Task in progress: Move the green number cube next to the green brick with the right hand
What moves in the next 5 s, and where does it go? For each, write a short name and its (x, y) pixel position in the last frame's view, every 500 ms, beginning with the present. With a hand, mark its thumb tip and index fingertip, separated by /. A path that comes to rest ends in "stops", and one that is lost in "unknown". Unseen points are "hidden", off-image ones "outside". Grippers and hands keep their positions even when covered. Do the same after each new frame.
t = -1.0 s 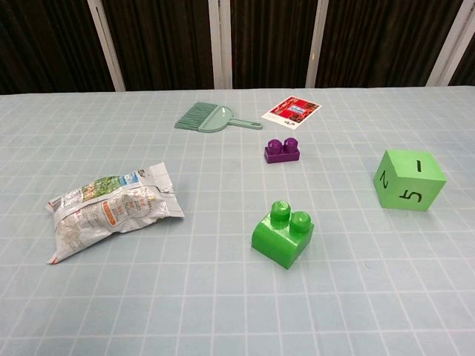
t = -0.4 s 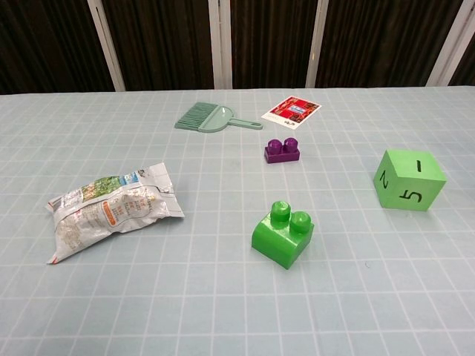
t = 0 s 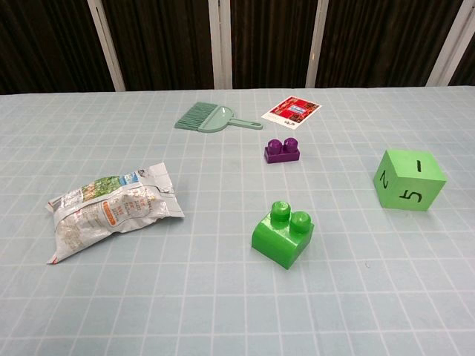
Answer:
green number cube: (409, 179) (409, 179) (409, 179) (409, 179) (409, 179) (409, 179) (409, 179) (408, 179) (405, 179) (394, 179) (384, 178)
silver robot hand: outside outside outside outside (474, 151)/(450, 144) (474, 156)/(471, 148) (474, 162)/(464, 156) (472, 167)/(448, 160) (465, 168)/(430, 162) (448, 168)/(416, 161) (427, 162)/(399, 155)

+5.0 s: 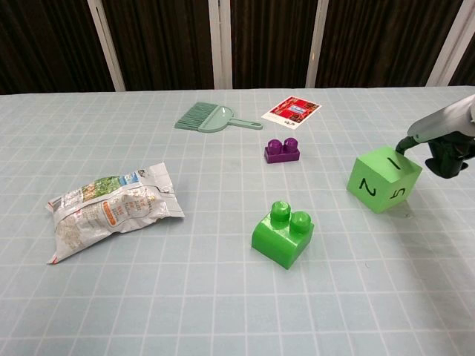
green number cube: (384, 178) (366, 179) (360, 183) (359, 194) (367, 211) (375, 222) (385, 237) (402, 242) (413, 239) stops
silver robot hand: (427, 162)/(399, 155) (397, 159)/(371, 152) (376, 161)/(351, 155) (365, 175)/(341, 167) (367, 186)/(345, 183) (370, 194)/(351, 199) (372, 214)/(355, 221) (385, 221)/(371, 229) (374, 208)/(350, 208) (339, 161)/(304, 123) (335, 102)/(307, 28)

